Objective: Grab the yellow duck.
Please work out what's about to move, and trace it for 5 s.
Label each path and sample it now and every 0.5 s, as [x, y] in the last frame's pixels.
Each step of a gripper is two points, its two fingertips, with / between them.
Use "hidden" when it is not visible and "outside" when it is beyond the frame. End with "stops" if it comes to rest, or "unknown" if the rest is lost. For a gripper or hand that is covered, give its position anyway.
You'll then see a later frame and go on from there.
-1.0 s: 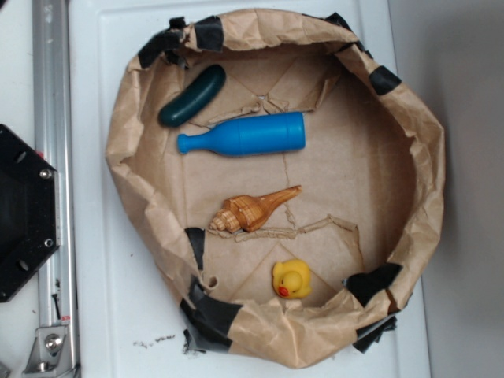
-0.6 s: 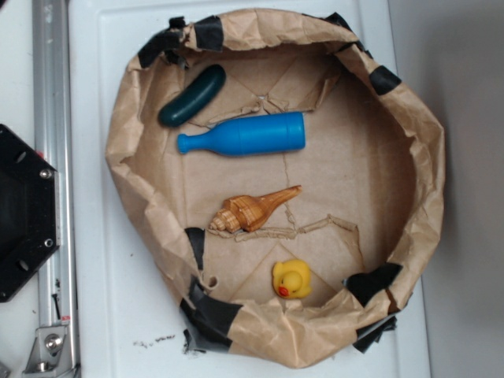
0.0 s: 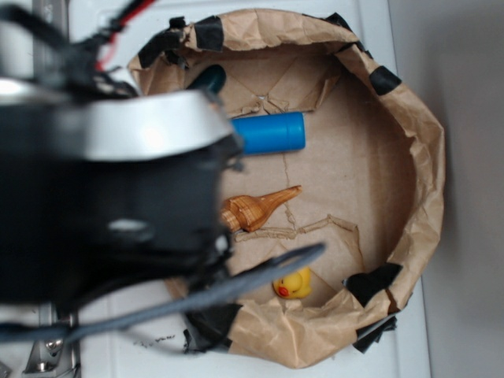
black robot gripper: [185, 154]/[185, 240] [227, 157]/[225, 247] [257, 175]/[256, 262] [287, 193]/[287, 277] [291, 211]/[303, 290] [249, 232]/[284, 308] [228, 234]/[284, 308] [221, 219]/[286, 292] [230, 220]/[293, 290] [240, 227]/[302, 296] [244, 219]/[307, 287]

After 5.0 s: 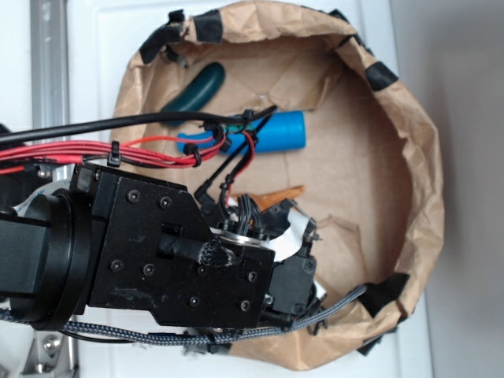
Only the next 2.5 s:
orange-brown conch shell: [255, 208] [255, 208] [256, 202] [256, 188] [255, 180] [255, 180]
black robot gripper: [244, 219]/[307, 287] [252, 222]/[312, 289] [267, 231]/[317, 292] [282, 242]/[317, 294] [280, 252]/[307, 285] [277, 219]/[301, 250]

